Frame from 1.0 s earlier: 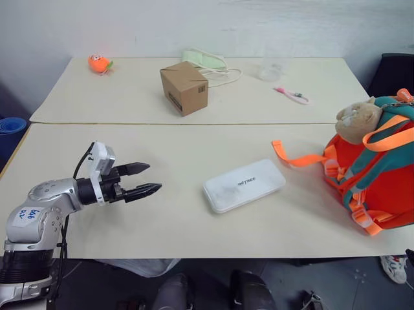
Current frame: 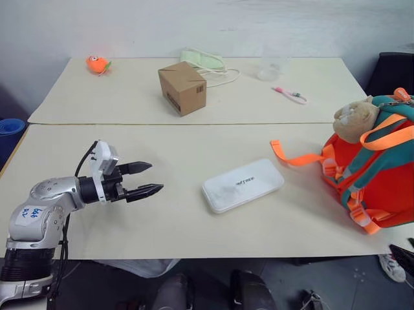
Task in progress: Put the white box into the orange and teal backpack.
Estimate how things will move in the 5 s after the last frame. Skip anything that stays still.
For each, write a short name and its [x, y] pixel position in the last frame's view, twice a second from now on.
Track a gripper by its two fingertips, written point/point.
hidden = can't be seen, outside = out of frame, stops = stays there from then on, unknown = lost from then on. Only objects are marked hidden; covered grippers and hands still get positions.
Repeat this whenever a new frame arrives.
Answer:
white flat box: [245, 185] [245, 185] [245, 185] [241, 186] [238, 185] [232, 168] [226, 151] [219, 133] [222, 128] [226, 123] [232, 130]
orange and teal backpack: [384, 164] [384, 164] [384, 164] [384, 164] [384, 164] [384, 162] [383, 160] [378, 156] [352, 158] [325, 160] [309, 158]
beige plush keychain: [358, 121] [358, 121] [358, 121] [358, 121] [358, 121] [356, 119] [355, 117] [351, 114] [320, 129] [290, 144] [275, 152]
left gripper: [152, 165]/[164, 186] [188, 203]/[189, 205] [201, 193]/[202, 195] [205, 186]/[207, 185] [210, 185]/[213, 181] [208, 171]/[211, 167] [206, 157]/[209, 154] [202, 143]/[204, 139] [204, 140]/[207, 138] [206, 138]/[209, 137] [223, 142]/[226, 145]
right gripper: [408, 238]/[389, 245] [300, 196]/[298, 198] [281, 172]/[279, 174] [279, 180]/[277, 182] [277, 183]/[275, 185] [307, 172]/[296, 175] [337, 161]/[316, 165] [350, 156]/[328, 159] [327, 173]/[313, 177] [304, 191]/[298, 196] [290, 197]/[288, 201]

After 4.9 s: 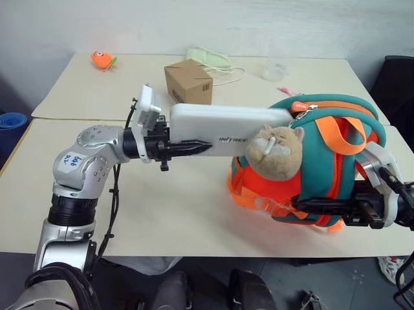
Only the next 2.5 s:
orange and teal backpack: [309, 160] [308, 152] [309, 153] [305, 155] [302, 158] [317, 158]
beige plush keychain: [274, 152] [276, 151] [270, 143] [268, 140] [226, 134] [228, 159]
left gripper: [210, 143]/[213, 145] [275, 136]/[278, 143] [239, 113]/[243, 136] [258, 129]/[260, 152] [220, 131]/[220, 141] [223, 157]/[222, 165]
right gripper: [293, 199]/[291, 204] [277, 187]/[275, 191] [275, 188]/[273, 192] [270, 194]/[268, 199] [279, 197]/[277, 201] [283, 190]/[281, 195]

